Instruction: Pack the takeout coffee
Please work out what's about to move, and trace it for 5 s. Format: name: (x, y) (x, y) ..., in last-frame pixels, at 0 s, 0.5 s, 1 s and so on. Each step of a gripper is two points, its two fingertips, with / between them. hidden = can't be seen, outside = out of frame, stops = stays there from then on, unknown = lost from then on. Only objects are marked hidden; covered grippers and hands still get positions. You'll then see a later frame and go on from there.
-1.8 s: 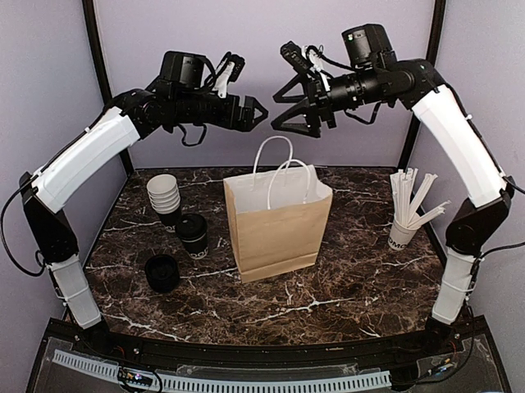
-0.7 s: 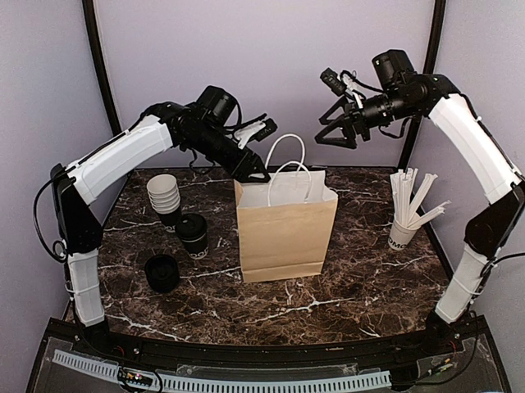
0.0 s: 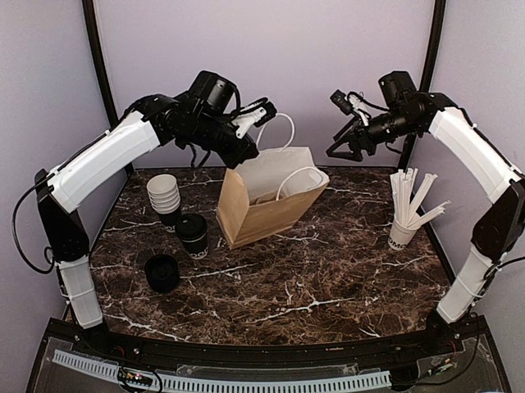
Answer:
brown paper bag: (269, 195) (275, 205) (291, 219) (278, 213) (264, 206) stops
black lidded coffee cup: (193, 236) (193, 236) (193, 236) (193, 236) (193, 236) (193, 236) (193, 236) (193, 236) (195, 235) (207, 237) (285, 260)
robot's left gripper: (256, 155)/(257, 156) (273, 182)/(274, 184) (281, 187)/(282, 188) (252, 160)/(256, 166) (219, 148)/(242, 168) (172, 194)/(202, 204) (177, 211)/(206, 217) (177, 219)/(205, 225) (181, 220)/(204, 227) (188, 217)/(211, 229) (270, 232)/(288, 254)
robot's right gripper: (327, 154)/(335, 140) (330, 175)/(339, 163) (338, 168)/(345, 157) (341, 157)/(346, 146) (341, 150)/(346, 139) (331, 153)/(337, 140) (325, 167)/(333, 152) (326, 170)/(333, 154) (328, 171)/(335, 155) (331, 167)/(337, 153) (338, 159)/(347, 146)

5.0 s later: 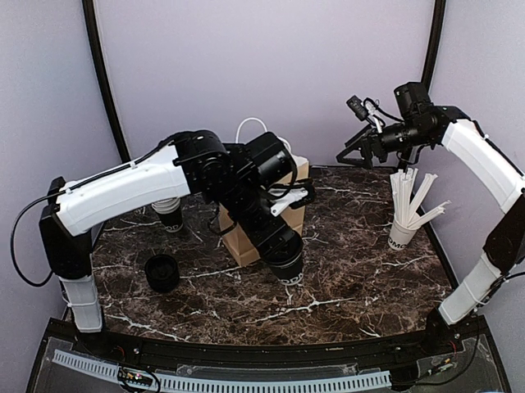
black lidded coffee cup: (285, 260) (296, 269) (299, 269) (301, 269) (301, 269) (301, 269) (301, 269) (301, 269) (301, 269) (303, 267) (315, 250)
robot's left gripper: (270, 232)/(288, 254) (289, 250)/(302, 272) (294, 243)/(307, 267) (295, 239)/(311, 270) (283, 160)/(306, 195) (221, 115)/(259, 142) (193, 117)/(231, 129) (194, 124)/(231, 137) (189, 128)/(226, 139) (187, 130)/(223, 139) (200, 145)/(227, 149)
robot's right gripper: (338, 159)/(347, 146) (345, 157)/(355, 143) (345, 158)/(355, 144) (345, 160)/(355, 145) (335, 225)/(330, 196) (309, 264)/(295, 232) (307, 273)/(292, 243) (306, 273)/(294, 245) (306, 274)/(295, 248) (304, 272)/(296, 248) (318, 254)/(308, 228)

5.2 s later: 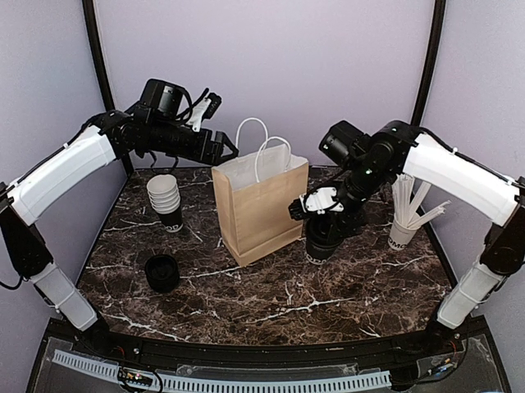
brown paper bag: (261, 205) (261, 205) (264, 206) (278, 213) (293, 220) (302, 228) (308, 245) (314, 257) (320, 267) (326, 276) (323, 273)
black lidded coffee cup: (322, 239) (335, 159) (326, 116) (305, 146) (302, 182) (318, 224) (332, 243) (340, 248) (338, 256) (337, 270) (327, 264)
robot's left gripper: (213, 149)/(236, 154) (223, 156)/(241, 162) (237, 163)/(239, 164) (253, 171)/(254, 172) (269, 175)/(270, 176) (283, 183)/(284, 184) (292, 205)/(297, 213) (282, 183)/(293, 203) (265, 201)/(281, 208) (270, 206)/(285, 213) (275, 215)/(289, 221)
robot's right gripper: (329, 242)/(321, 216) (353, 166)/(358, 142) (334, 115)/(344, 94) (317, 148)/(318, 122) (315, 189)/(310, 160) (328, 236)/(319, 202) (341, 251)/(333, 217) (352, 255)/(344, 222) (353, 271)/(340, 240) (354, 283)/(339, 256) (342, 277)/(328, 249)

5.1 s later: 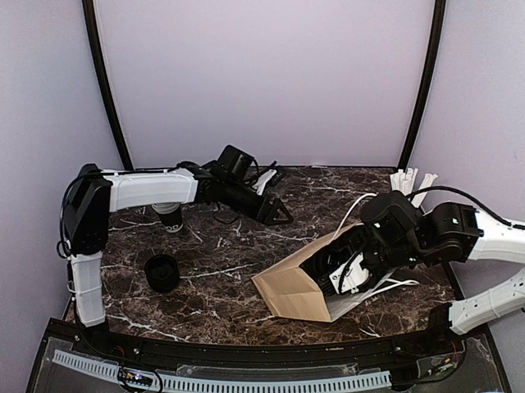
brown paper bag: (322, 273) (321, 271) (322, 271) (322, 271) (321, 268) (320, 265) (319, 264) (319, 264) (320, 262) (328, 265) (336, 266)
black lidded coffee cup: (325, 263) (323, 260) (324, 259) (324, 259) (323, 255) (322, 252) (322, 251) (322, 251) (325, 250) (339, 255) (346, 257)
robot's left gripper: (278, 217)/(291, 222) (298, 224)/(309, 227) (307, 231)/(316, 233) (287, 222)/(301, 225) (276, 140)/(292, 150) (287, 218)/(303, 234) (294, 224)/(307, 238) (302, 222)/(316, 239) (305, 238)/(306, 240) (322, 239)/(322, 241) (327, 239)/(327, 241)
robot's right gripper: (340, 276)/(327, 247) (332, 271)/(323, 240) (340, 271)/(330, 241) (339, 267)/(331, 237) (336, 265)/(328, 235) (333, 265)/(325, 235) (331, 265)/(324, 235) (331, 265)/(324, 235) (332, 264)/(325, 234) (346, 275)/(339, 245) (350, 277)/(341, 249)

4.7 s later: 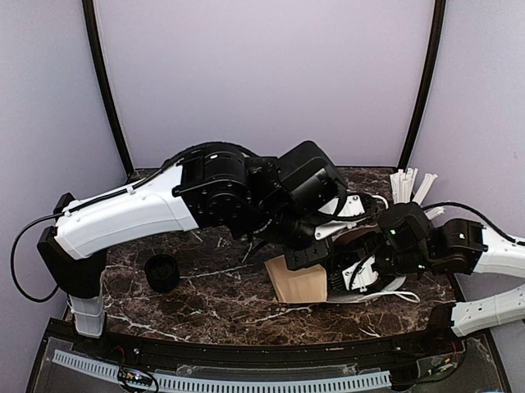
brown paper bag: (333, 267) (338, 266) (339, 265) (339, 263) (338, 264) (337, 265) (332, 253) (327, 250) (325, 249) (324, 248) (320, 247)
black lidded coffee cup: (346, 259) (347, 256) (351, 253) (350, 256) (348, 258) (346, 257) (343, 243) (335, 242) (329, 242) (325, 242) (320, 239)
robot's left gripper: (325, 241)/(325, 242) (328, 240)/(328, 241) (328, 236)/(328, 237) (330, 238)/(330, 239) (337, 249)/(338, 250) (333, 245)/(333, 246) (324, 230)/(324, 231) (323, 230)/(324, 231) (322, 225)/(323, 226) (322, 226)/(323, 227) (317, 221)/(318, 221)
robot's right gripper: (348, 280)/(340, 251) (352, 273)/(344, 245) (360, 271)/(352, 242) (361, 270)/(353, 241) (357, 273)/(350, 246) (354, 269)/(348, 242) (353, 260)/(347, 233) (345, 254)/(339, 228) (340, 252)/(333, 225) (339, 250)/(333, 223) (334, 250)/(327, 224)

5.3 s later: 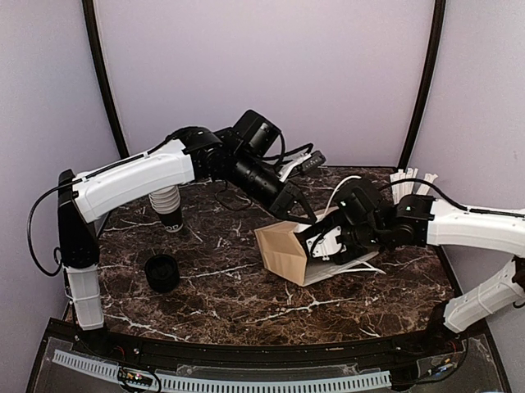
brown paper bag: (316, 246) (313, 234) (311, 231) (311, 229) (317, 227) (318, 223) (318, 218) (318, 216) (318, 228) (319, 238) (319, 239)
black lidded coffee cup: (317, 237) (314, 227) (310, 223) (310, 221) hidden hidden hidden hidden hidden hidden hidden
robot's left gripper: (313, 221)/(314, 222) (297, 206)/(302, 207) (274, 177)/(283, 180) (277, 193)/(289, 195) (299, 206)/(309, 209) (302, 207)/(311, 209) (302, 208)/(310, 211) (301, 213)/(309, 212) (303, 234)/(308, 232) (301, 253)/(305, 251) (299, 253)/(304, 251)
robot's right gripper: (330, 250)/(323, 223) (326, 244)/(319, 218) (322, 237)/(316, 211) (322, 234)/(316, 207) (327, 235)/(322, 209) (330, 234)/(325, 209) (327, 230)/(323, 205) (325, 225)/(321, 201) (328, 235)/(324, 213) (330, 245)/(325, 223) (327, 247)/(322, 225)

